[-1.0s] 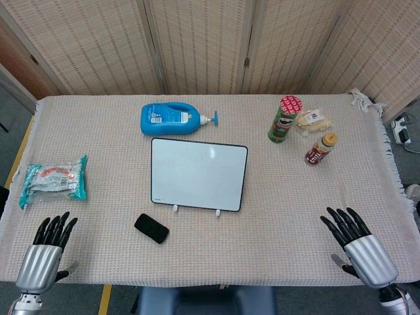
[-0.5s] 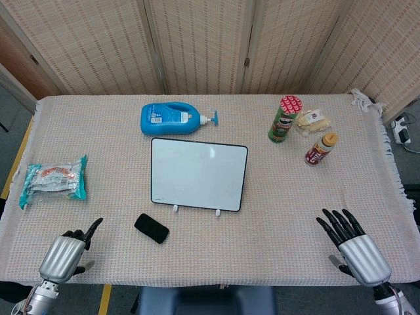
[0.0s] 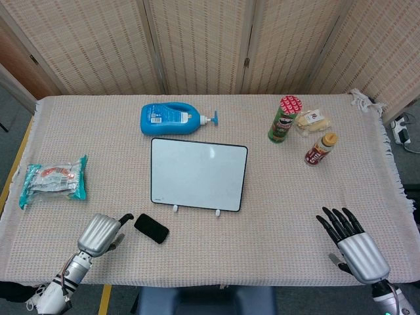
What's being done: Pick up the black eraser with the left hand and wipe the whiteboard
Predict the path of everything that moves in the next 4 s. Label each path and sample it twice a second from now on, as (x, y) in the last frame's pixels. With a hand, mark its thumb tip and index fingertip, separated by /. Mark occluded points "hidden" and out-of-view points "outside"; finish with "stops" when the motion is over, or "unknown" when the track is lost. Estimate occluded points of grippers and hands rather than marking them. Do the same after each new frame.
black eraser: (152, 228) (152, 228) (152, 228) (151, 228) (152, 222) (162, 205) (191, 190) (193, 186) (192, 186)
left robot hand: (115, 246)/(133, 217) (130, 245)/(148, 215) (138, 245)/(156, 217) (142, 242)/(157, 218) (144, 237)/(158, 213) (154, 224)/(166, 197) (182, 207)/(196, 186) (188, 201)/(200, 180) (190, 202)/(202, 174)
right robot hand: (339, 264)/(316, 216) (341, 265)/(319, 216) (341, 265)/(319, 216) (343, 266)/(321, 216) (342, 266)/(320, 216) (342, 267)/(321, 217) (346, 268)/(325, 217) (349, 269)/(328, 217) (350, 270)/(329, 217)

